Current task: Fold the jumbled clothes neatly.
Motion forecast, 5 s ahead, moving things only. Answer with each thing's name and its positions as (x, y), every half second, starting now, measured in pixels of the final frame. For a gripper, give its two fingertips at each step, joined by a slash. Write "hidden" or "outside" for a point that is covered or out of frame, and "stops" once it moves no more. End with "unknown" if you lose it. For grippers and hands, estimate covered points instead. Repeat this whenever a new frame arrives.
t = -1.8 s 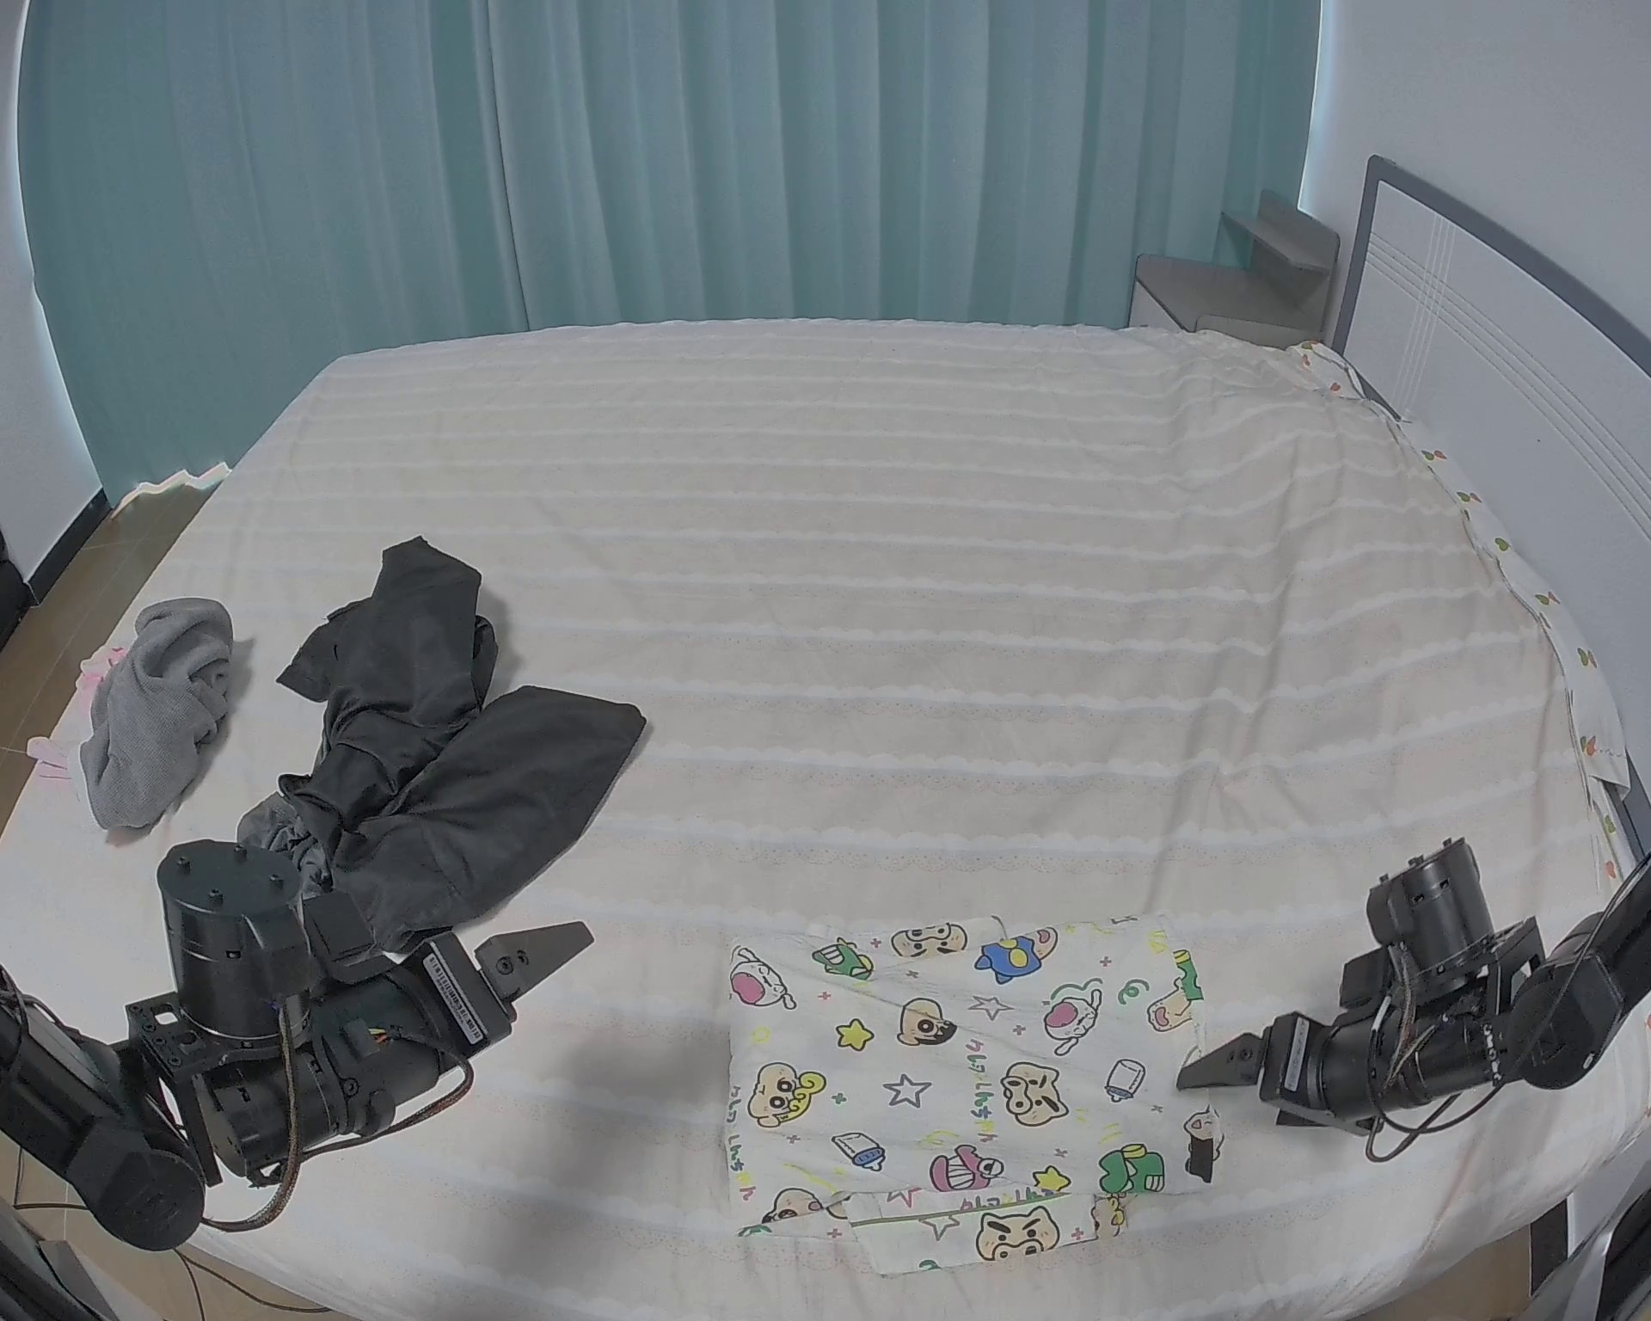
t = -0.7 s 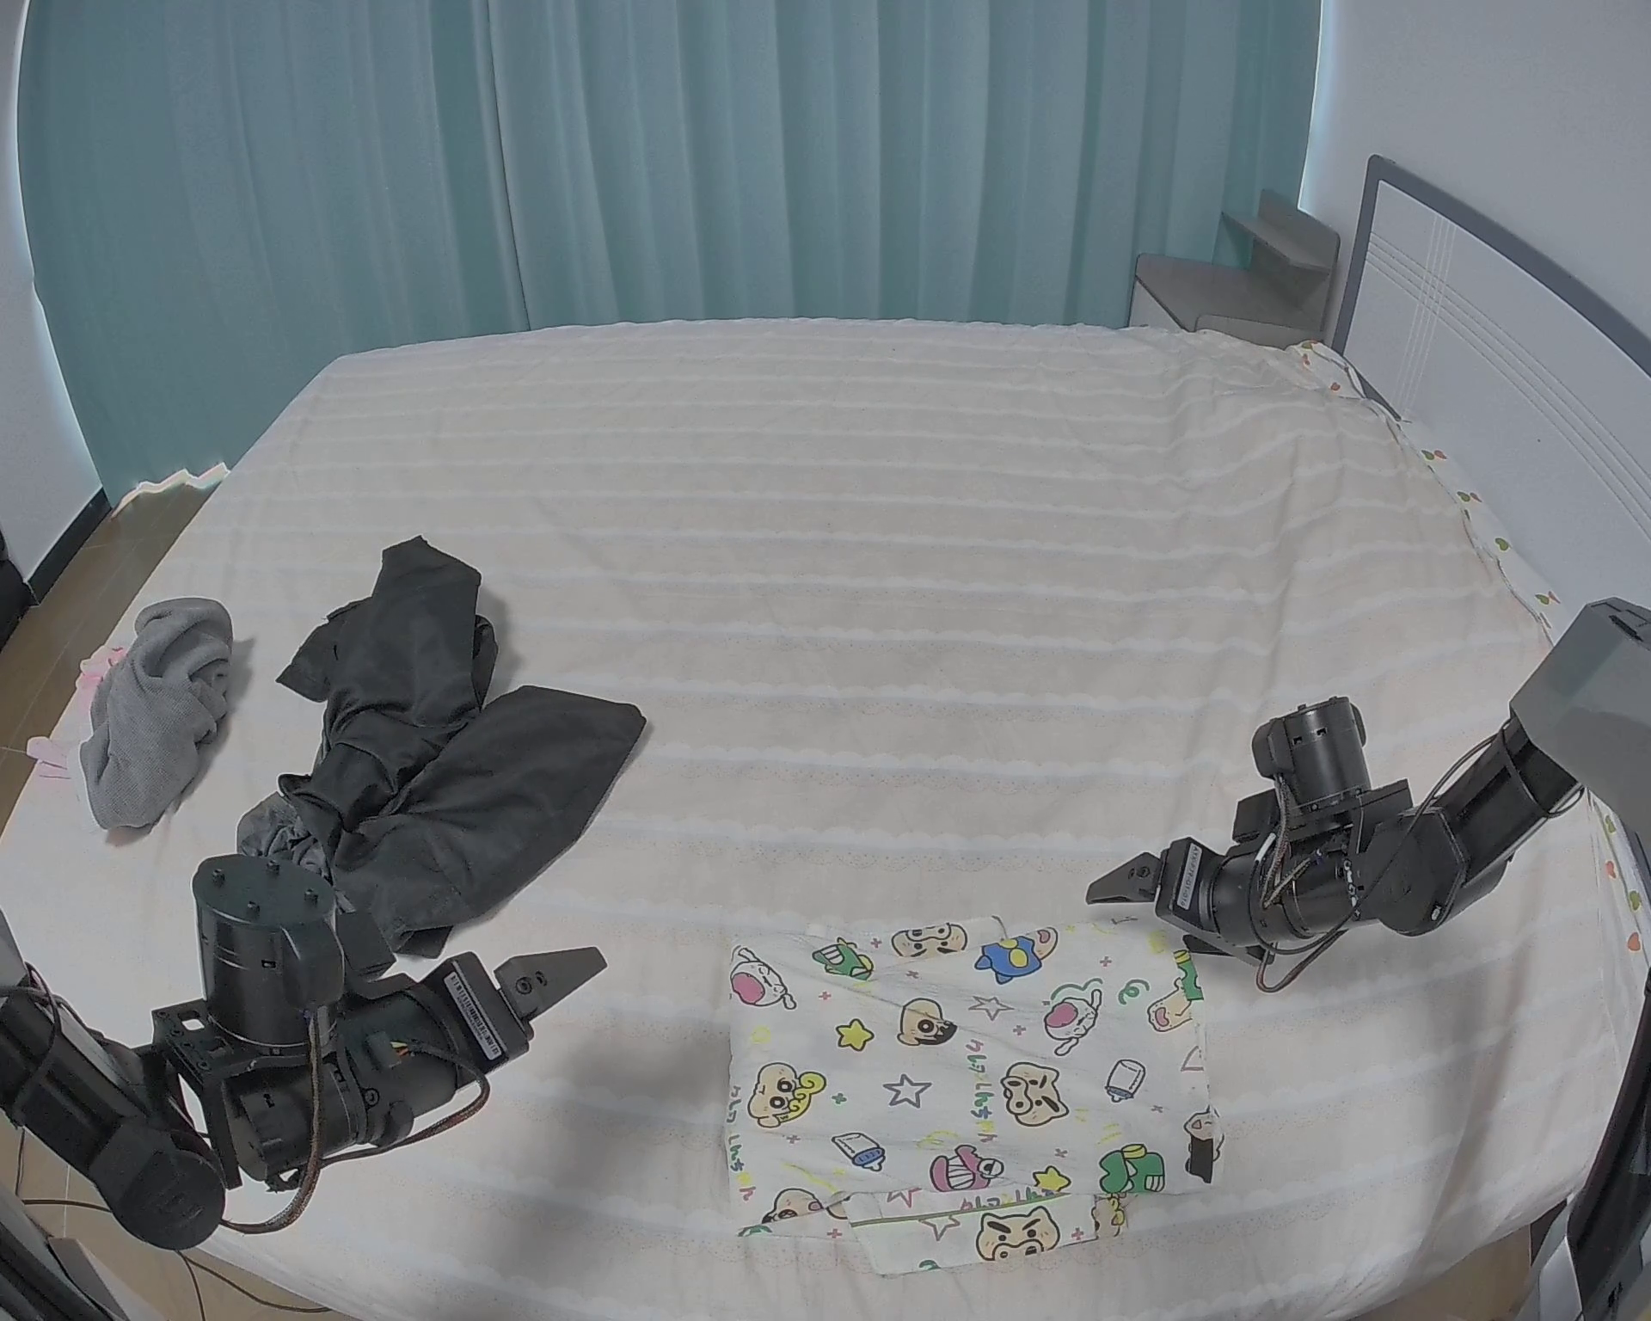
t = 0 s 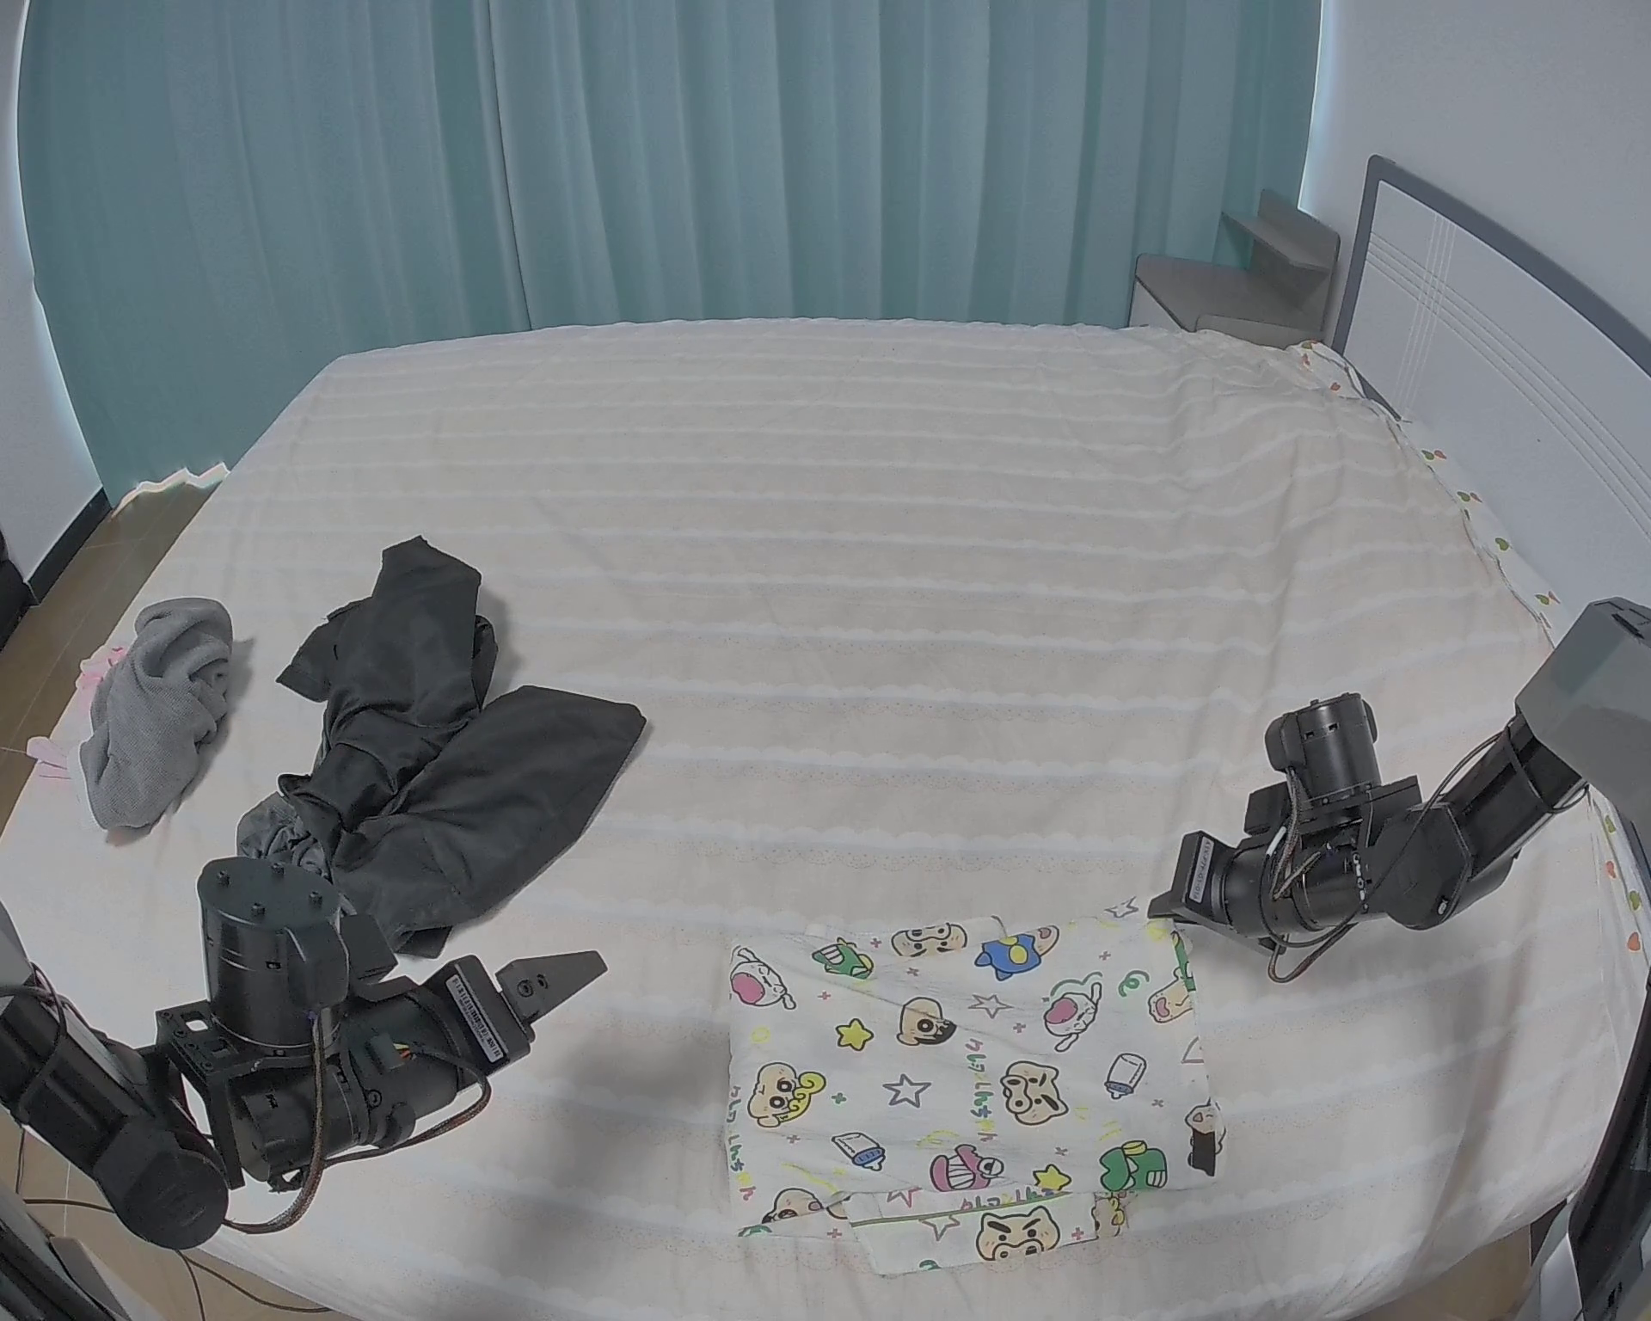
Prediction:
white cartoon-print garment: (967, 1081) (973, 1071) (973, 1073) (967, 1031) (961, 989) (959, 973) stops
robot's left gripper: (497, 1025)/(591, 960) (498, 1025)/(591, 960) (498, 1026)/(591, 961) (504, 1030)/(597, 965) (513, 1038)/(608, 973) (513, 1040)/(608, 975) (516, 1044)/(611, 981) (515, 1044)/(611, 981) (516, 1044)/(611, 981) (516, 1046)/(612, 983) (541, 1038)/(637, 976)
robot's right gripper: (1149, 898)/(1154, 900) (1180, 876)/(1183, 878) (1148, 869)/(1228, 914) (1165, 963)/(1251, 1000) (1158, 1011)/(1245, 1038) (1119, 1001)/(1206, 1022) (1098, 996)/(1187, 1013) (1154, 1019)/(1158, 1020) (1191, 1025)/(1195, 1026) (1195, 1063)/(1201, 1064) (1153, 1007)/(1239, 1026)

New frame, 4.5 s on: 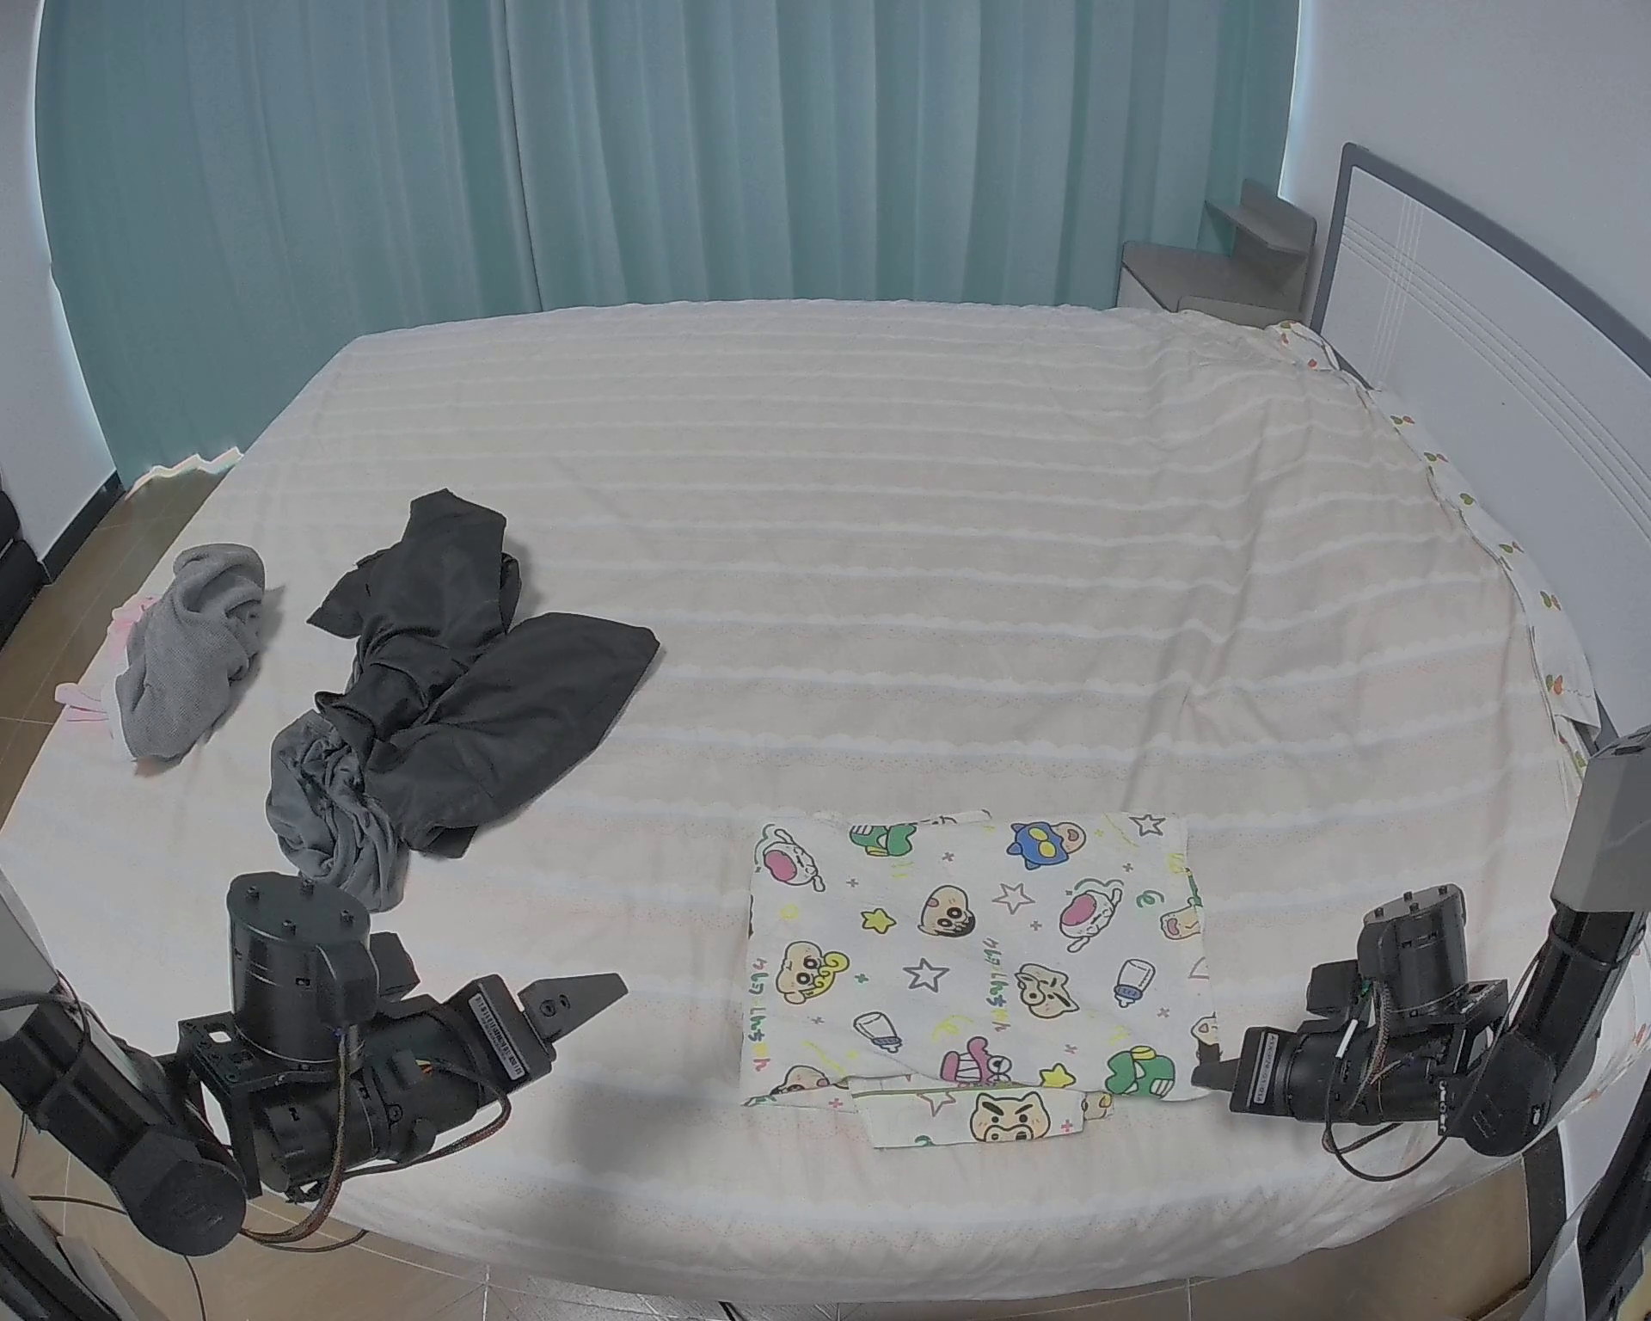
robot's left gripper: (516, 1046)/(612, 983) (541, 1038)/(637, 976) (646, 949)/(741, 905) (711, 951)/(803, 916) (757, 956)/(848, 925) (785, 965)/(870, 936) (826, 960)/(831, 958) (815, 965)/(821, 963) (818, 947)/(824, 945) (813, 943)/(819, 941) (803, 953)/(809, 952)
robot's right gripper: (1195, 1063)/(1201, 1064) (1153, 1007)/(1239, 1026) (1133, 920)/(1213, 948) (1126, 927)/(1204, 956) (1120, 914)/(1195, 949) (1072, 930)/(1148, 959) (1095, 933)/(1099, 935) (1093, 936)/(1097, 938) (1090, 936)/(1094, 937) (1080, 940)/(1083, 941) (1071, 943)/(1075, 944)

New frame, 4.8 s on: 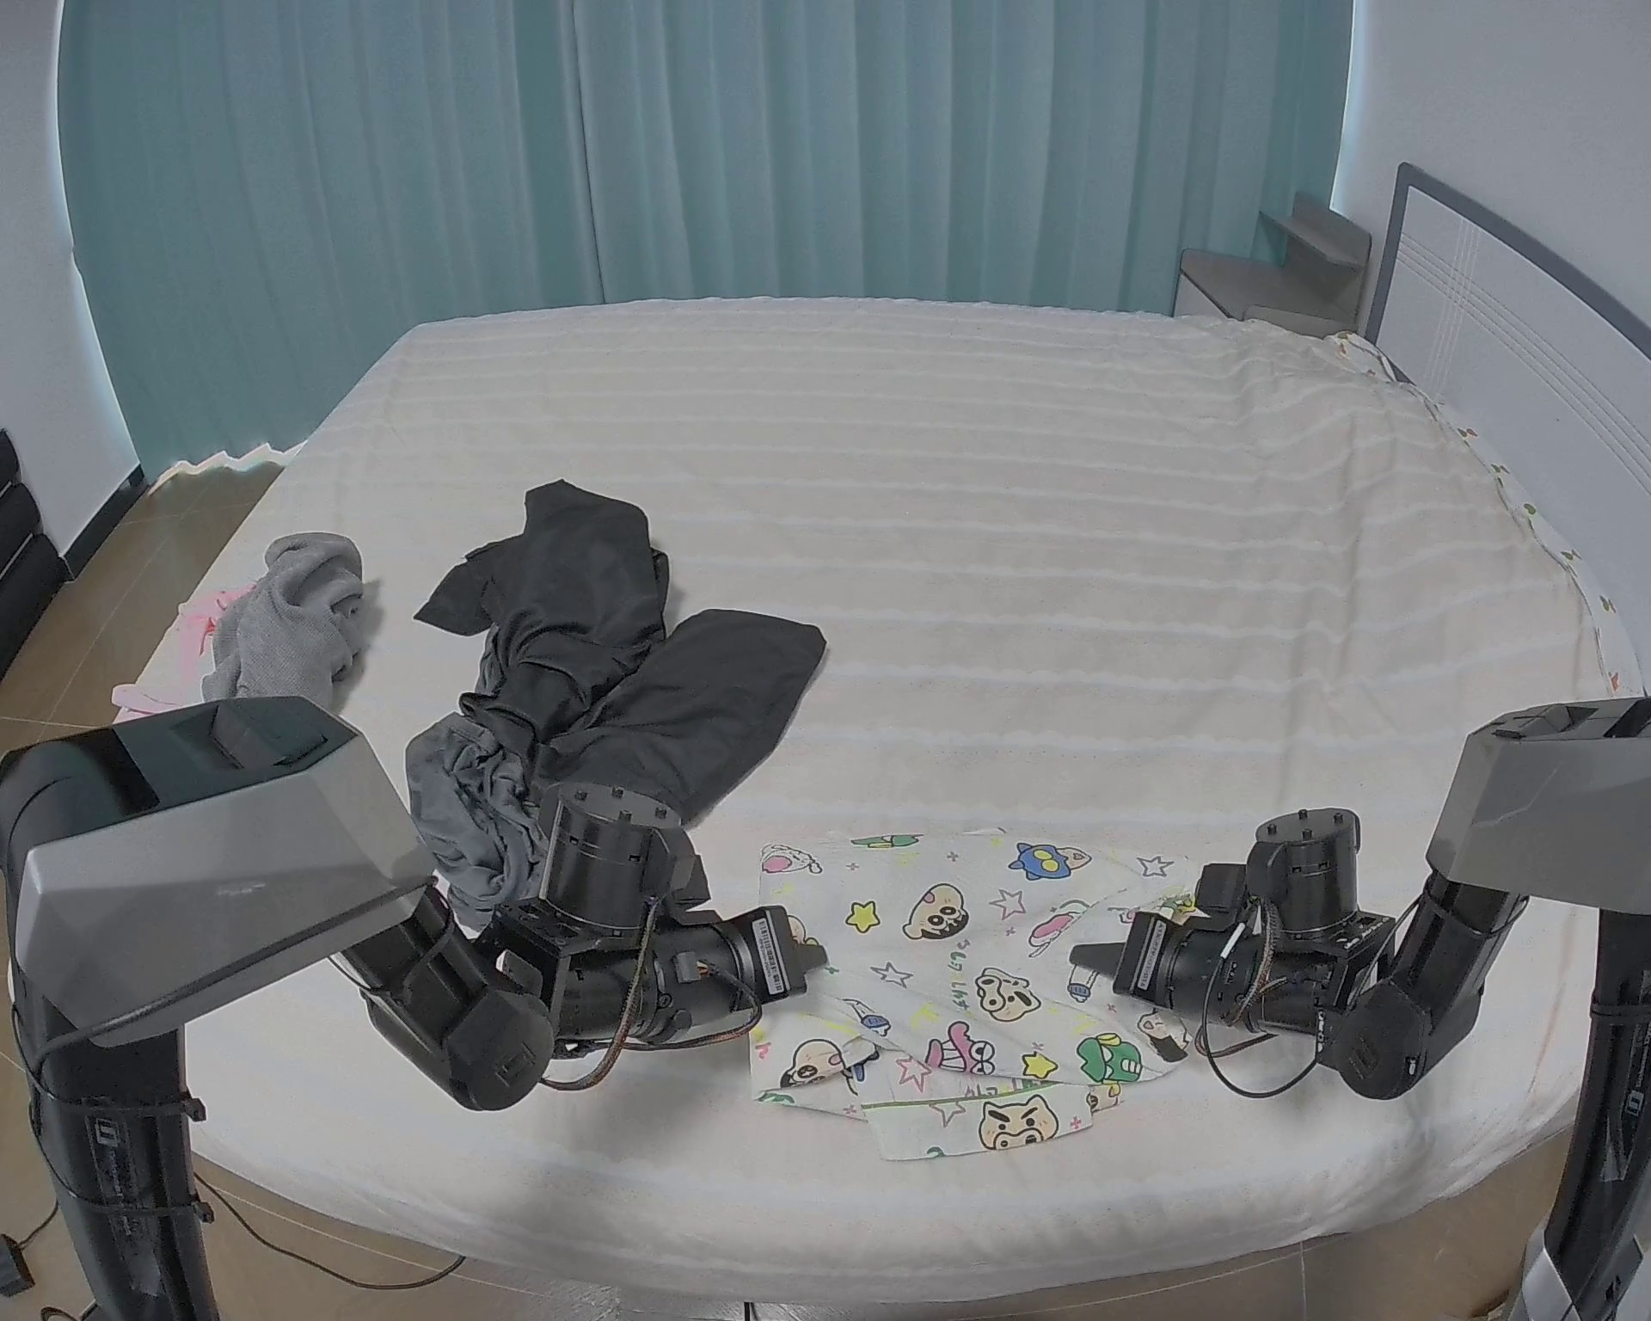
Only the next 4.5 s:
robot's left gripper: (810, 947)/(815, 945) (788, 975)/(793, 973) (784, 994)/(790, 992) (776, 1008)/(795, 1002) (669, 999)/(769, 964) (517, 929)/(607, 877) (312, 848)/(389, 798) (84, 949)/(138, 954) (49, 1089)/(151, 1120) (48, 1101)/(152, 1137)
robot's right gripper: (1073, 942)/(1077, 943) (1069, 946)/(1073, 947) (1066, 955)/(1070, 957) (1058, 963)/(1083, 973) (1069, 941)/(1149, 975) (1212, 846)/(1286, 898) (1420, 772)/(1476, 835) (1565, 937)/(1603, 955) (1558, 1107)/(1646, 1036) (1550, 1115)/(1641, 1045)

